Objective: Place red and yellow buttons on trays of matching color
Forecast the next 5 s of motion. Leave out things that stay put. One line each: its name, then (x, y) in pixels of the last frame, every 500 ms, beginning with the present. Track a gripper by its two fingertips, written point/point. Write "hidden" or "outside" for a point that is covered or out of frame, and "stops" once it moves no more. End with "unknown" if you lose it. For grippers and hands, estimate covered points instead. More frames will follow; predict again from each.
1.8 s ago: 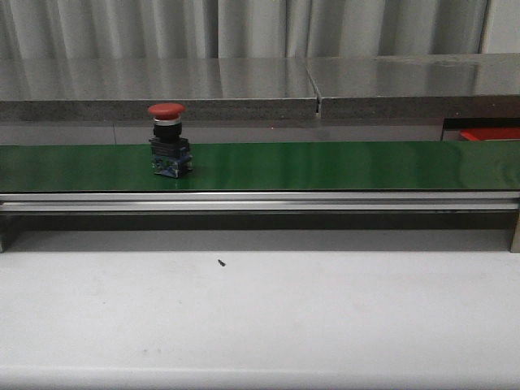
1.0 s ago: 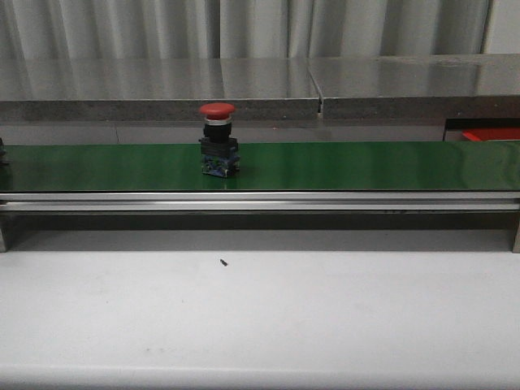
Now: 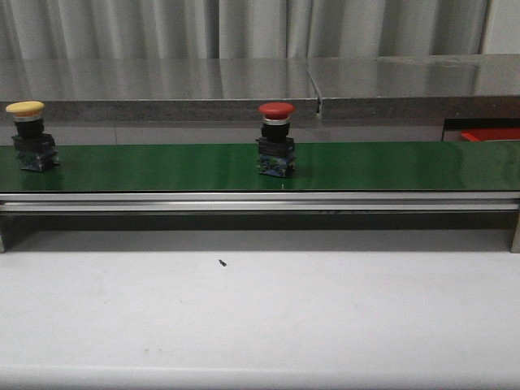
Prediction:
red push button: (276, 140) (304, 139) (331, 139) (360, 139) (391, 138) (419, 135) (431, 126) hidden hidden hidden hidden
yellow push button: (32, 136) (57, 136) (83, 136) (109, 135) (137, 135) (164, 135) (192, 135) (219, 134) (247, 134) (274, 134) (301, 134)
robot's right gripper: outside outside outside outside (437, 100)/(486, 103) (399, 116)/(436, 117) (459, 62)/(483, 66) outside outside outside outside

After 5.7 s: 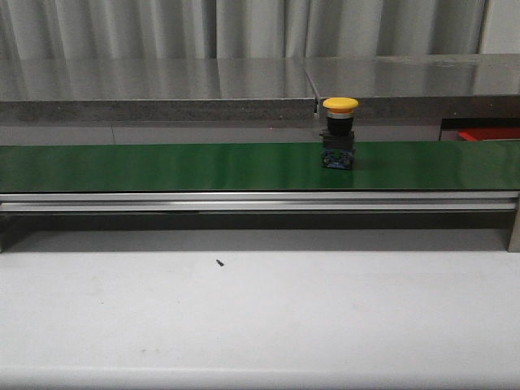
yellow push button: (340, 133) (369, 133) (398, 132) (427, 132) (440, 132) hidden hidden hidden hidden hidden hidden
robot's right gripper: outside outside (442, 94)/(483, 91) (413, 113)/(451, 111) (443, 111)/(466, 110) outside outside outside outside outside outside

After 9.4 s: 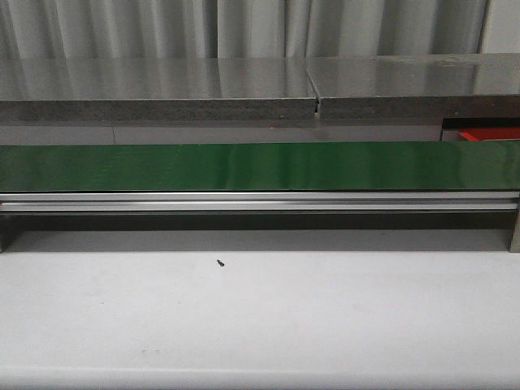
red push button with yellow tab: hidden hidden hidden hidden hidden (0, 150) (11, 141) (32, 141) (60, 141) (89, 141) (119, 141)

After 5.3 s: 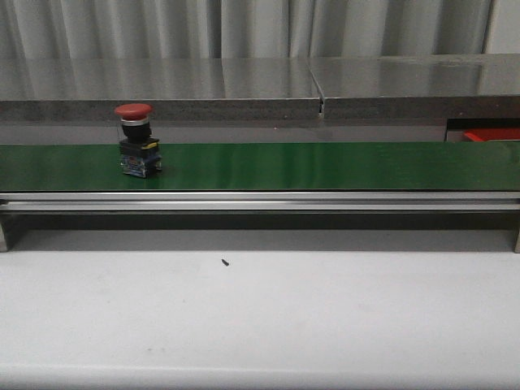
red push button with yellow tab: (138, 141) (164, 141) (194, 140) (221, 140) (250, 140) (278, 140) (307, 140) (336, 139) (367, 139) (399, 139) (430, 139)
yellow push button with yellow tab: hidden hidden hidden hidden hidden hidden (52, 140) (78, 139) (107, 139) (137, 139) (166, 139)
robot's right gripper: outside outside outside outside outside outside outside outside outside outside (459, 110)/(503, 110)

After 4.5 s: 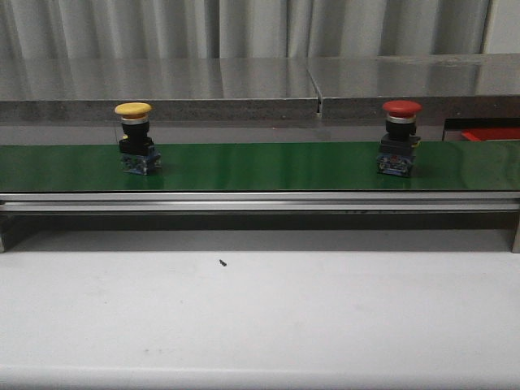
red push button with yellow tab: (399, 139) (430, 139) (461, 138) (491, 94) hidden hidden hidden hidden hidden hidden hidden
yellow push button with yellow tab: (137, 139) (166, 139) (195, 138) (223, 138) (251, 138) (280, 137) (310, 137) (337, 136) (365, 136) (395, 136) (422, 136)
robot's right gripper: outside (459, 110)/(503, 110) (443, 125)/(484, 125) (457, 115)/(481, 116) outside outside outside outside outside outside (510, 95)/outside

